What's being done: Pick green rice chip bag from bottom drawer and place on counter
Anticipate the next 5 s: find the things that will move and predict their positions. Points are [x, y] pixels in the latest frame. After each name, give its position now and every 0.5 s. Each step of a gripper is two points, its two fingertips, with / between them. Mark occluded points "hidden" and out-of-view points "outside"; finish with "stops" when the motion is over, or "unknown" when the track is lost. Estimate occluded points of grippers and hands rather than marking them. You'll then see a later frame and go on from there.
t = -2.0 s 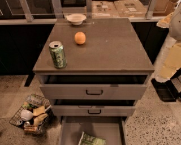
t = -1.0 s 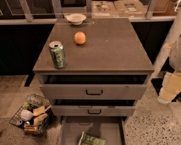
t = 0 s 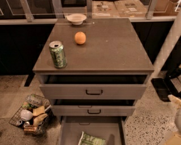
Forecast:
robot gripper with tan fingers: [169, 96]/[160, 144] [161, 100]/[158, 144] [154, 104]/[150, 144] [146, 108]/[141, 144] [138, 112]/[131, 144] [129, 115]/[123, 144] [120, 119]/[116, 144] [118, 122]/[115, 144] [118, 122]/[114, 144] [118, 122]/[111, 144] [115, 124]/[110, 144]

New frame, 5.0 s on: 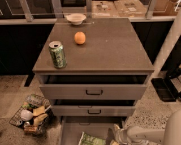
robot gripper with tan fingers: [115, 124]/[110, 144] [112, 125]/[107, 144] [109, 126]/[105, 144] [102, 129]/[99, 144] [96, 131]/[93, 144] [92, 136]/[91, 144] [90, 139]/[89, 144] stops

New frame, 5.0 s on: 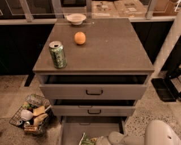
green rice chip bag: [90, 143] [88, 144] [88, 144] [88, 143] [90, 139] [90, 133] [89, 131] [90, 129] [92, 123] [95, 116] [100, 106]
robot gripper with tan fingers: [90, 140]/[89, 144] [87, 140]/[87, 144] [87, 139]/[87, 144] [87, 138]/[87, 144] [89, 133]/[89, 144] [90, 126]/[89, 137] [90, 124]/[89, 135] [90, 122]/[89, 133] [93, 116]/[91, 129] [97, 109]/[95, 122] [102, 98]/[99, 112]

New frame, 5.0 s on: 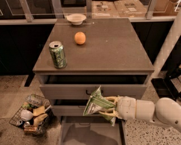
green rice chip bag: [100, 106] [98, 96] [96, 90] [99, 85] [108, 74] [122, 60] [130, 52] [127, 51] [124, 51] stops
robot gripper with tan fingers: [102, 98]/[99, 112] [101, 89]/[97, 103] [99, 83]/[95, 97] [103, 78]/[97, 92] [114, 66]/[105, 80] [129, 51]/[119, 64] [136, 43]/[127, 55] [131, 43]/[123, 55] [129, 43]/[121, 54] stops

